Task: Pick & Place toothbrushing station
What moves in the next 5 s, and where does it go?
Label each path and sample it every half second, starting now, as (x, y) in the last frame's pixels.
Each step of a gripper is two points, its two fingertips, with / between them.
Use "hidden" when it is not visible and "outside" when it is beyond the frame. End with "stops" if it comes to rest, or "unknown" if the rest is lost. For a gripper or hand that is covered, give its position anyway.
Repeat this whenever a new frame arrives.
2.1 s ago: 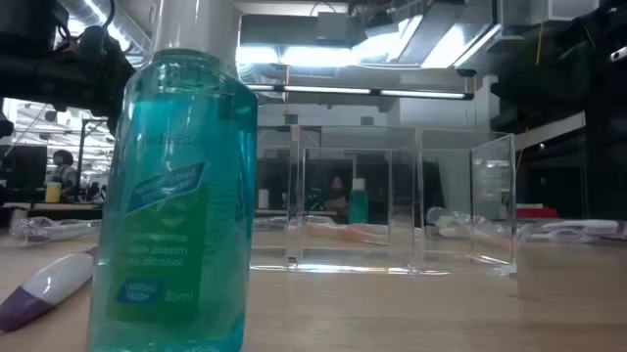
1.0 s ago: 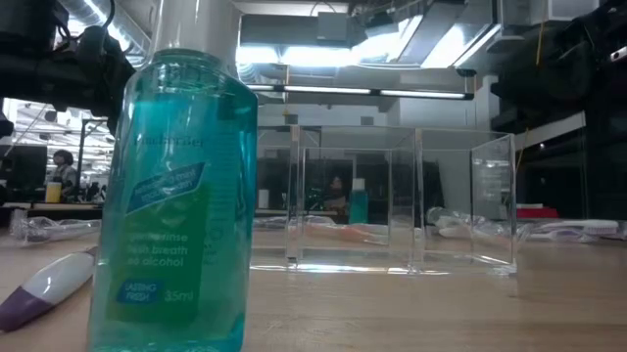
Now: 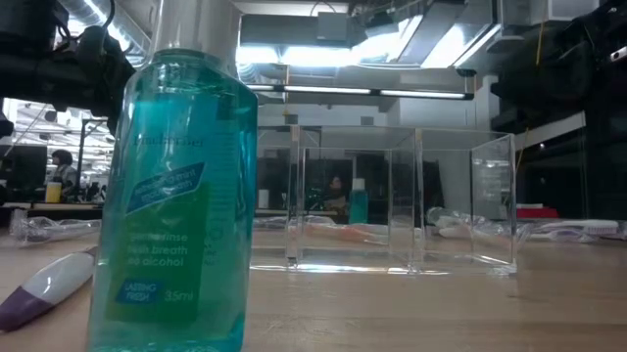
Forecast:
left gripper: (167, 103)/(171, 86) (171, 103)/(176, 84) (173, 104)/(180, 81) (171, 106)/(180, 75) (169, 109)/(181, 70) (163, 104)/(177, 53) (158, 71)/(168, 25) (168, 60)/(179, 24) (181, 56)/(194, 31) (219, 70)/(233, 52) (310, 109)/(323, 98)
right gripper: (491, 88)/(491, 123) (490, 88)/(491, 123) (489, 85)/(491, 121) (487, 76)/(492, 116) (485, 67)/(493, 111) (497, 13)/(501, 49) outside outside outside (455, 75)/(466, 94) (460, 50)/(466, 72)

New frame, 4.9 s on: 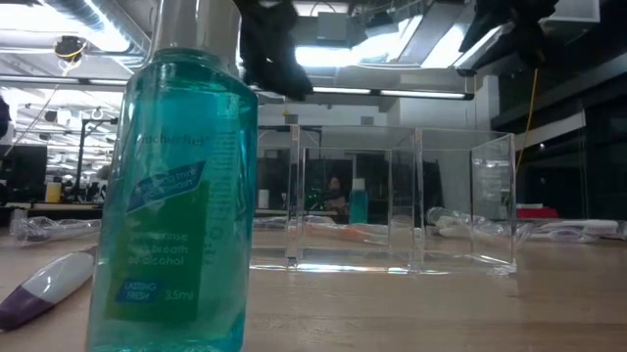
teal mouthwash bottle: (359, 202) (359, 202) (359, 202) (359, 202) (359, 202) (359, 200) (347, 173) (323, 93) (318, 43) (330, 64) (342, 85)
left gripper: (300, 101)/(312, 90) (352, 140)/(363, 129) (347, 164)/(364, 154) (345, 184)/(365, 174) (347, 195)/(366, 186) (350, 193)/(365, 184) (338, 162)/(354, 151) (313, 76)/(331, 63) (303, 20)/(325, 8) (316, 34)/(339, 21) (330, 47)/(353, 34)
right gripper: (460, 51)/(464, 74) (460, 46)/(473, 65) (453, 37)/(465, 55) (448, 30)/(458, 49) (447, 26)/(456, 46) (444, 21)/(454, 42) (439, 5)/(447, 27) (439, 1)/(447, 18) (437, 0)/(444, 8) outside outside

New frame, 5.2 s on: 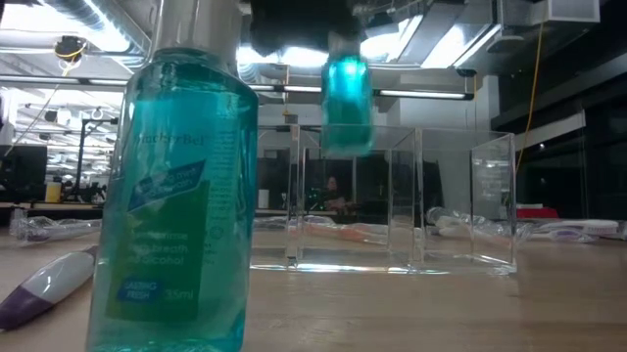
teal mouthwash bottle: (347, 93) (344, 128) (342, 157) (340, 170) (336, 186) stops
left gripper: (335, 53)/(359, 39) (335, 83)/(360, 71) (334, 108)/(361, 98) (338, 117)/(364, 103) (345, 120)/(363, 100) (315, 117)/(328, 103) (229, 66)/(243, 52) outside outside outside (152, 79)/(210, 44)

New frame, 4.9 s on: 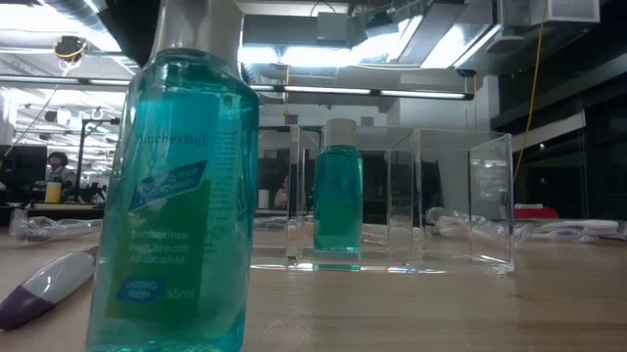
teal mouthwash bottle: (180, 182) (206, 156) (341, 65) (372, 56) (388, 38) (353, 58) (341, 82) (331, 116) (352, 176) (358, 190) (358, 191)
left gripper: (155, 80)/(214, 44) (170, 61)/(225, 35) (294, 4)/(336, 0) (336, 18)/(369, 0) (347, 3)/(379, 0) (323, 24)/(353, 7) (316, 48)/(347, 26) (308, 71)/(340, 54) (327, 82)/(347, 48) (323, 81)/(342, 45) (184, 111)/(208, 94)

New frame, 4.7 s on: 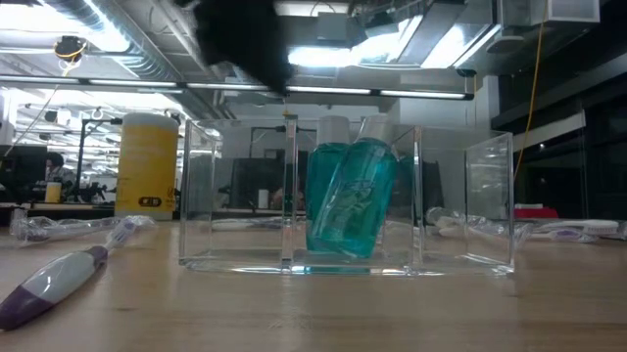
purple and white toothbrush: (69, 273) (69, 273) (69, 273) (60, 267) (53, 266) (50, 271) (40, 276) (24, 274) stops
left gripper: (281, 97)/(291, 72) (120, 120)/(153, 109) (68, 191)/(114, 182) (69, 244)/(118, 235) (80, 250)/(129, 241) (108, 247)/(154, 234) (101, 247)/(150, 231) (81, 216)/(134, 197) (49, 215)/(104, 199) (26, 234)/(82, 221) (29, 252)/(72, 246)

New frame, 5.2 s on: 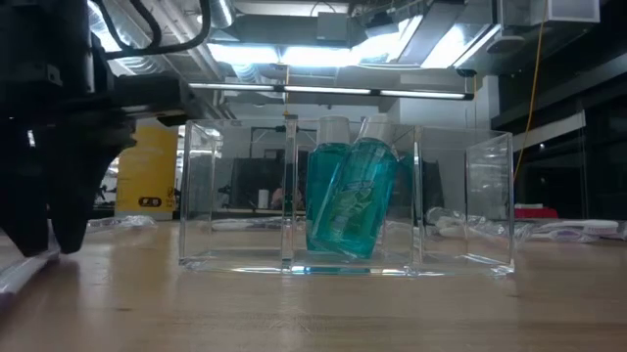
purple and white toothbrush: (22, 272) (65, 243) (203, 189) (204, 208) (209, 227) (203, 235) (195, 234) (188, 234) (182, 237) (182, 237) (176, 236)
left gripper: (34, 257)/(69, 254) (137, 224)/(150, 218) (218, 139)/(231, 135) (199, 171)/(217, 166) (198, 220)/(222, 215) (203, 235)/(230, 230) (210, 222)/(233, 217) (217, 208)/(236, 204) (207, 192)/(223, 192) (190, 222)/(218, 217) (179, 233)/(207, 233)

